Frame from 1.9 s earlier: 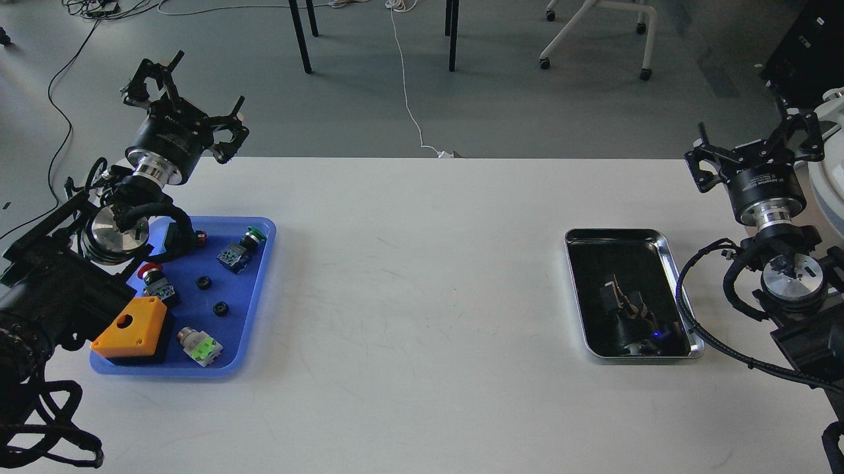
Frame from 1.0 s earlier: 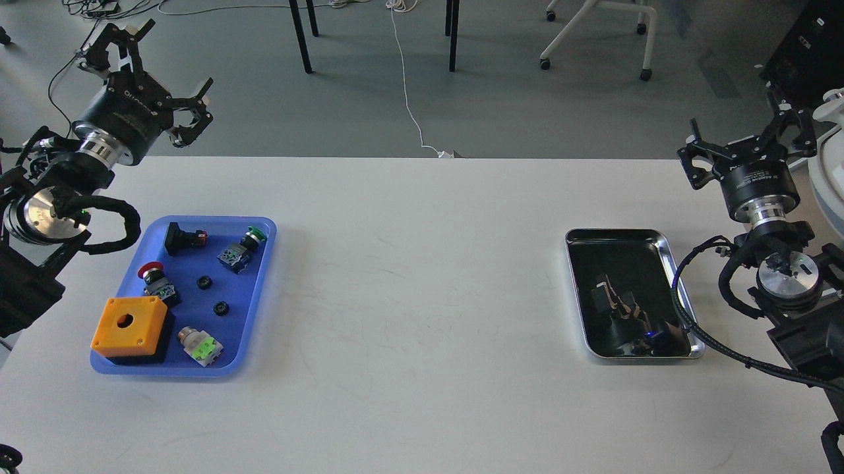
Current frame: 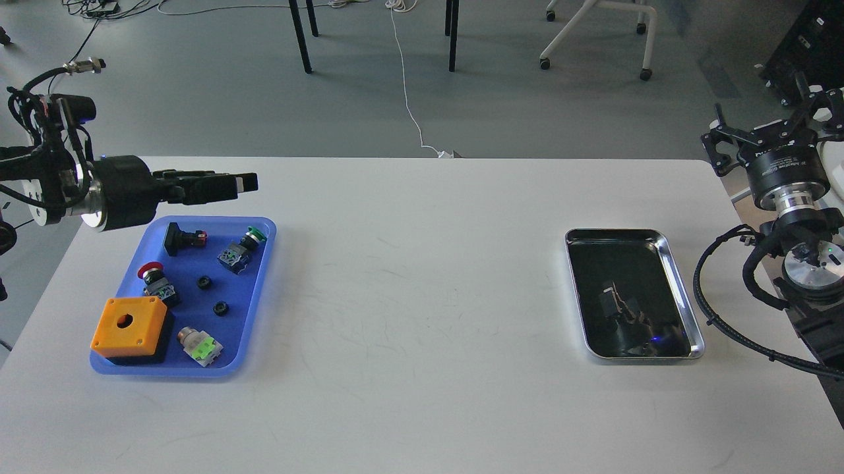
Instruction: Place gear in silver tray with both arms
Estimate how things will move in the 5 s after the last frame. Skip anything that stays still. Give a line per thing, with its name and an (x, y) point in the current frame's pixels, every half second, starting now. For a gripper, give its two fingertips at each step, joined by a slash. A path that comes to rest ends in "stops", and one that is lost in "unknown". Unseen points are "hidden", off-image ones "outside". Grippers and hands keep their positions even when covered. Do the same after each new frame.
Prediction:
small black gear: (203, 282) hidden hidden (203, 282) (203, 282) (203, 282) (206, 282) (198, 259) (222, 186) (342, 169) (474, 268)
robot's left gripper: (249, 162)/(213, 168) (249, 264)/(217, 241) (243, 278)/(215, 259) (215, 287)/(189, 269) (216, 286)/(197, 273) (214, 286)/(199, 275) (213, 287)/(204, 281) (226, 261)/(217, 257) (192, 196)/(183, 191) (361, 162)/(354, 155) (482, 260)/(476, 251)
robot's right gripper: (796, 76)/(721, 103) (795, 73)/(720, 101) (793, 75)/(718, 102) (787, 73)/(713, 101) (787, 72)/(713, 100) (788, 72)/(714, 100) (789, 71)/(715, 98) (790, 71)/(715, 98) (790, 70)/(715, 98) (810, 64)/(732, 93) outside/(766, 122)

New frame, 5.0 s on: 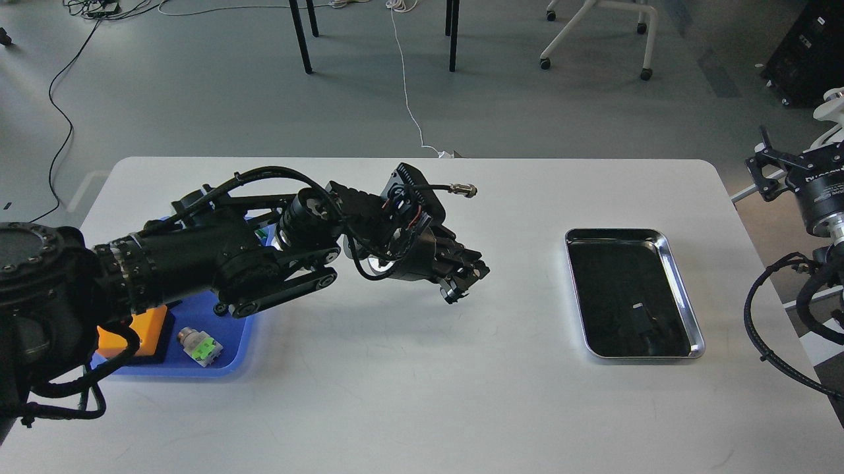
small black gear: (477, 271) (476, 290) (462, 301) (460, 303) (460, 303) (460, 303) (460, 303) (460, 303) hidden (460, 303) (460, 303)
robot's left gripper: (483, 263)/(477, 254) (490, 292)/(484, 282) (471, 297)/(465, 287) (473, 314)/(455, 283) (544, 217)/(504, 196) outside/(396, 26) outside/(256, 22) (168, 11)/(225, 61) (165, 14)/(222, 64) stops
robot's right gripper: outside/(766, 123) outside/(765, 129) (840, 100)/(760, 128) (840, 100)/(760, 128) outside/(772, 114) outside/(716, 33) (510, 8)/(522, 66) (381, 253)/(421, 233) (445, 296)/(471, 263) (460, 319)/(479, 294) (449, 314)/(466, 290)

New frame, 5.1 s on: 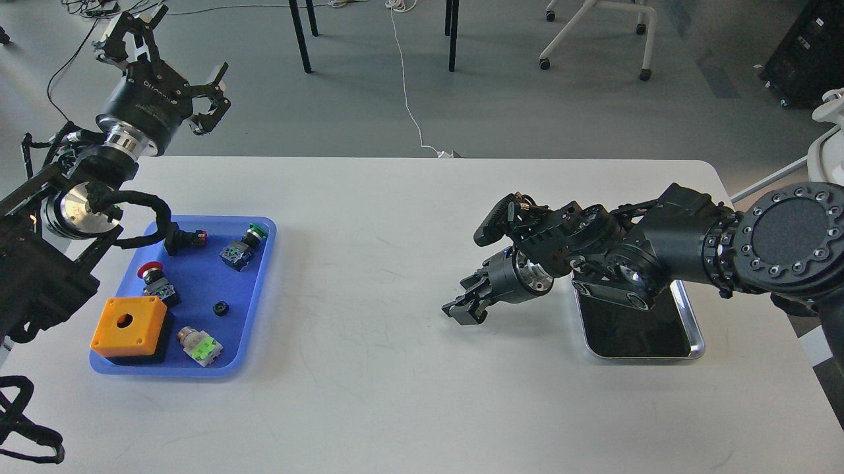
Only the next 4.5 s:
small black gear: (460, 303) (460, 303) (460, 303) (459, 287) (470, 248) (620, 254) (642, 324) (630, 325) stops
robot's left gripper: (161, 14)/(219, 64) (159, 13)/(216, 64) (159, 18)/(216, 68) (153, 17)/(210, 67) (143, 13)/(201, 64) (145, 13)/(203, 64) (150, 15)/(207, 67) (148, 17)/(205, 68) (141, 15)/(198, 67) (204, 14)/(235, 79)
robot's right gripper: (449, 312)/(465, 290) (452, 311)/(464, 294) (456, 309)/(463, 300) (459, 296)/(463, 290) (468, 232)/(473, 225) (622, 254)/(628, 249) (647, 326)/(655, 320) (614, 335)/(635, 315) (598, 169)/(637, 155) (587, 23)/(608, 54)

